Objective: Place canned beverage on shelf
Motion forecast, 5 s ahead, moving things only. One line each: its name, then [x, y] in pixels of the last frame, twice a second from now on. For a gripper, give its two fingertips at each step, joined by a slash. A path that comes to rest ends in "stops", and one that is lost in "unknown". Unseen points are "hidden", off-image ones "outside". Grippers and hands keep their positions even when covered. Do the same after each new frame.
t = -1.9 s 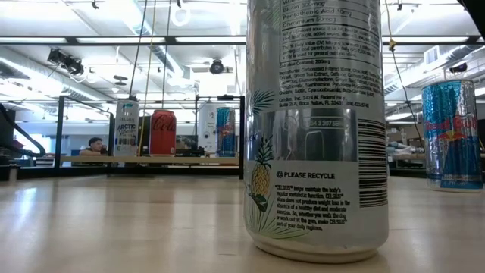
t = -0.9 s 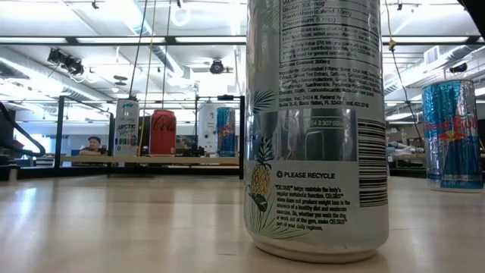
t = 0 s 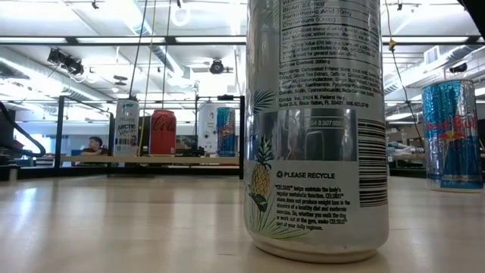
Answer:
silver slim Celsius can with orange print: hidden hidden [29, 27] [90, 22] [128, 21] [147, 8] [180, 3] [192, 3] [200, 4] stops
robot's left gripper: outside outside [36, 47]/[44, 39] [103, 30]/[118, 25] [133, 35]/[150, 30] [150, 9]/outside outside outside outside stops

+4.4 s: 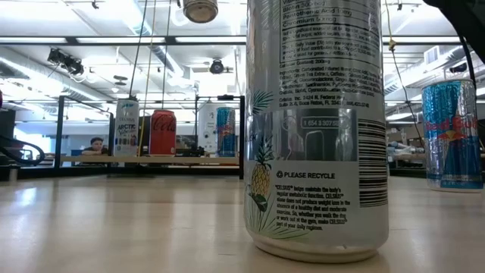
silver slim Celsius can with orange print: [200, 4] [201, 4] [200, 5] [197, 9] [194, 13] [189, 55] [188, 97] [184, 118] stops
robot's right gripper: outside outside outside outside outside [184, 26]/[186, 39] [181, 72]/[187, 80] [176, 93]/[184, 100] [178, 95]/[187, 102] stops

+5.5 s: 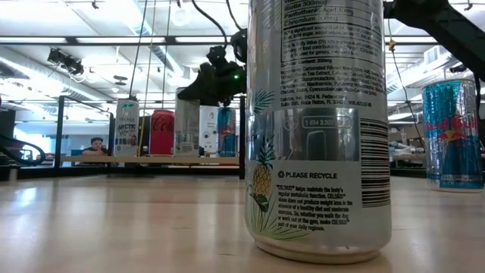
robot's right gripper: [178, 97]/[188, 104] [179, 62]/[187, 75] [189, 15]/[196, 33] [190, 45]/[201, 62] [186, 74]/[199, 84] [180, 85]/[195, 93] [177, 81]/[192, 90] [178, 85]/[192, 94] [185, 92]/[198, 97] [180, 86]/[193, 93] [172, 67]/[182, 76]

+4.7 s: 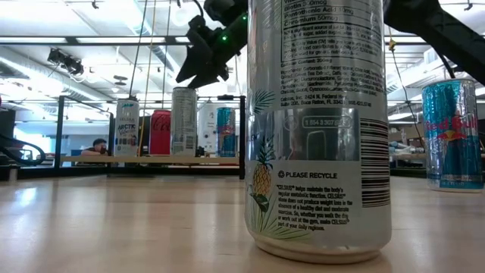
silver slim Celsius can with orange print: [183, 121] [183, 121] [185, 122] [186, 122] [188, 123] [190, 124] [191, 125] [193, 125] stops
robot's right gripper: [176, 80]/[187, 89] [172, 67]/[180, 77] [166, 72]/[176, 81] [169, 82]/[179, 90] [177, 91]/[190, 96] [185, 96]/[198, 101] [175, 86]/[187, 93] [181, 92]/[194, 98] [190, 99]/[204, 103] [184, 94]/[197, 99] [187, 95]/[200, 100]

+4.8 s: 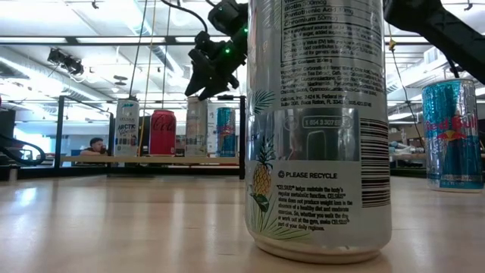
robot's right gripper: [186, 95]/[200, 100] [188, 95]/[201, 101] [212, 45]/[221, 56] [302, 26]/[310, 39] [353, 25]/[359, 39] [422, 53]/[427, 62] [443, 52]/[446, 64] [378, 70]/[391, 70] [362, 96]/[378, 92] [355, 103]/[374, 102] [359, 118]/[378, 117]

